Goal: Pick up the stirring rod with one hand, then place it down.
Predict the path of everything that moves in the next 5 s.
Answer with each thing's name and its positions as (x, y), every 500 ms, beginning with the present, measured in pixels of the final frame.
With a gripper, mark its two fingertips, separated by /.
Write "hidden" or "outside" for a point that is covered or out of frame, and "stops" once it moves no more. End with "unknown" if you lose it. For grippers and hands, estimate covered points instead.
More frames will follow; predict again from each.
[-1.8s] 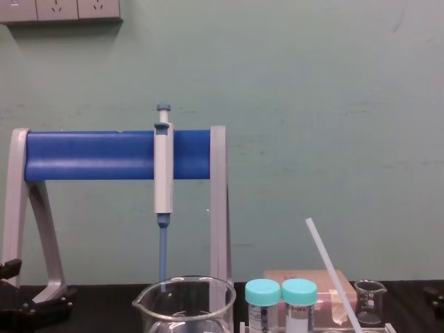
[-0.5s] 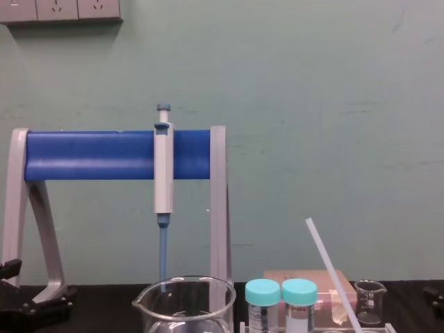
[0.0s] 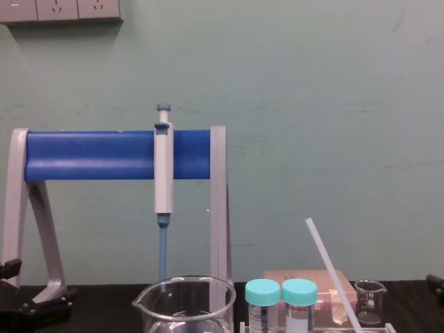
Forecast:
white stirring rod: (347, 305) (347, 305) (347, 305) (347, 305) (347, 305) (347, 305) (347, 305) (347, 305) (348, 305) (353, 304) (354, 297)
right black gripper: (429, 282)/(443, 264) (404, 237)/(443, 220) (362, 244)/(403, 226) (328, 251)/(368, 231) (313, 260)/(352, 239) (309, 270)/(348, 248) (305, 272)/(343, 250) (306, 271)/(340, 250) (315, 265)/(332, 254) (323, 262)/(330, 258) (325, 254)/(331, 251)

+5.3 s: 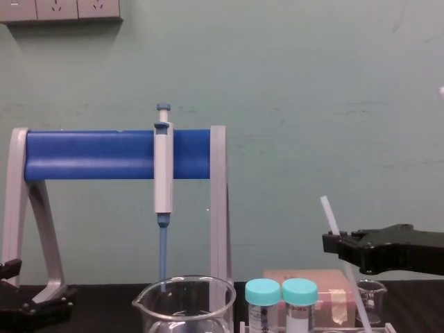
white stirring rod: (354, 288) (355, 259) (374, 201) (404, 141) (404, 150) (403, 154) stops
right black gripper: (326, 243)/(332, 240) (333, 211)/(340, 209) (355, 152)/(362, 150) (388, 94)/(395, 92) (388, 103)/(395, 101) (386, 107)/(393, 105) stops

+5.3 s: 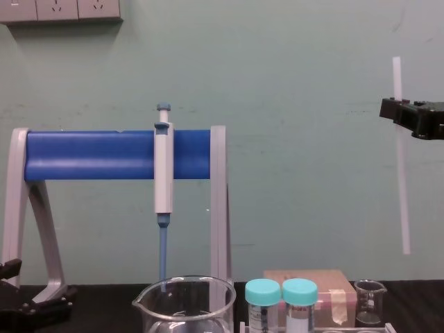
white stirring rod: (402, 155) (391, 162) (380, 168) (372, 190) (366, 222) (359, 255) (358, 275) (360, 286) (363, 294) (364, 300) (363, 299)
right black gripper: (384, 108)/(391, 107) (373, 114)/(381, 112) (362, 120)/(370, 118) (353, 141)/(360, 139) (345, 174)/(352, 171) (336, 206)/(343, 203) (334, 226)/(341, 223) (336, 238)/(343, 235) (339, 248)/(346, 244) (339, 254)/(346, 251) (335, 253)/(347, 249)

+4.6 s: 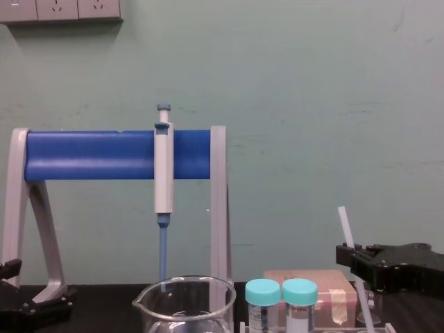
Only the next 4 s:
white stirring rod: (364, 300) (363, 298) (357, 305) stops
right black gripper: (339, 255)/(346, 252) (334, 253)/(348, 248) (323, 256)/(355, 244) (336, 227)/(379, 214) (410, 220)/(443, 207) (416, 258)/(443, 243) (415, 255)/(443, 240) stops

